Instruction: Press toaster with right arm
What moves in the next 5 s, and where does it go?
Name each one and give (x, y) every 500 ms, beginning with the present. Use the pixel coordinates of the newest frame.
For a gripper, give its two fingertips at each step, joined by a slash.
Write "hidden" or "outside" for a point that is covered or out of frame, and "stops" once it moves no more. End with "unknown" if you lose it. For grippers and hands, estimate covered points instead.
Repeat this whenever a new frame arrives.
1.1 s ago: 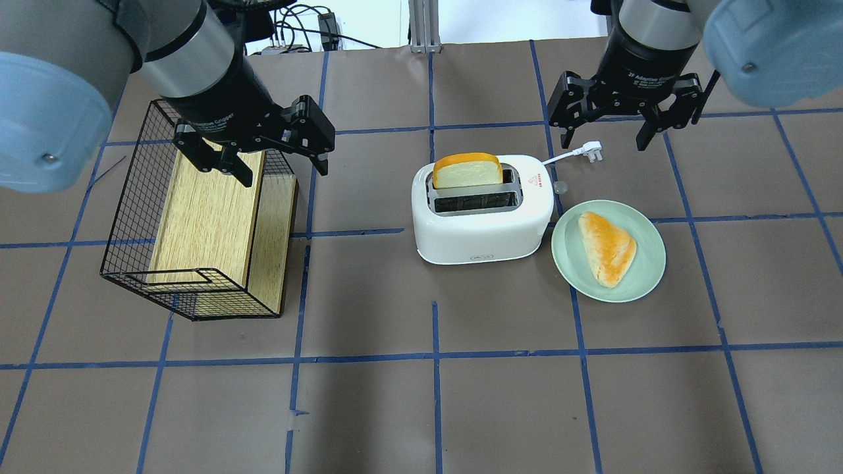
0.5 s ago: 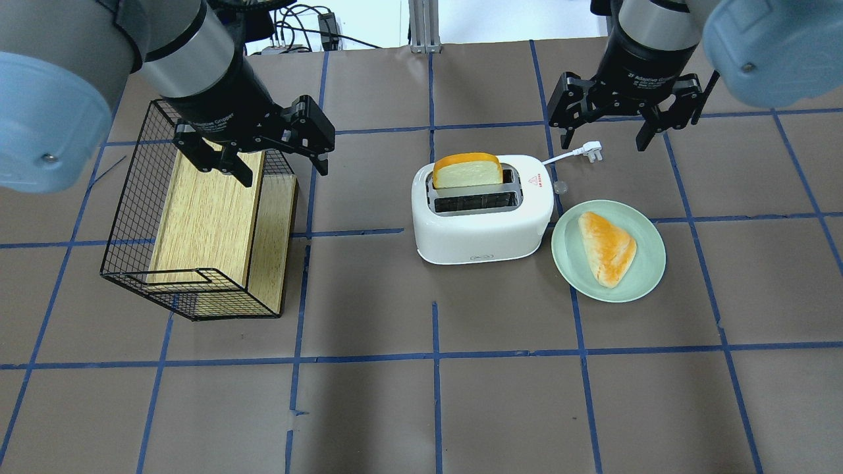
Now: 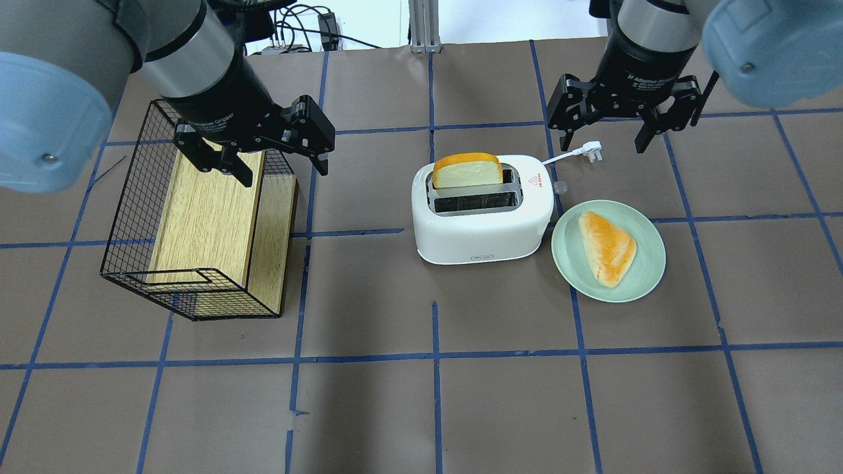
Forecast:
grey toaster lever: (560, 187) (560, 187) (560, 187) (560, 187) (560, 187) (560, 187) (560, 187) (560, 190) (559, 198) stops
right gripper: (564, 147)/(639, 151) (577, 152)/(618, 148) (591, 156)/(597, 152) (585, 174)/(590, 171) (580, 181)/(586, 180) (576, 189)/(582, 189) (577, 193)/(584, 193) (577, 197)/(584, 197) (574, 203)/(580, 203) stops

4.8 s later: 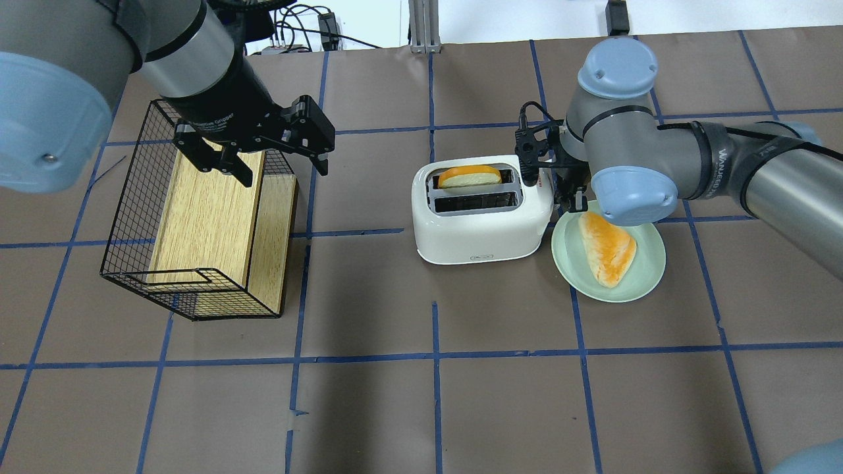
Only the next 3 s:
grey toaster lever: (558, 207) (559, 198) (560, 189) stops
right gripper: (570, 211)/(577, 211) (574, 201)/(580, 201) (578, 189)/(585, 189) (589, 157)/(596, 157) (585, 150)/(607, 148) (576, 152)/(617, 146) (568, 154)/(627, 145)

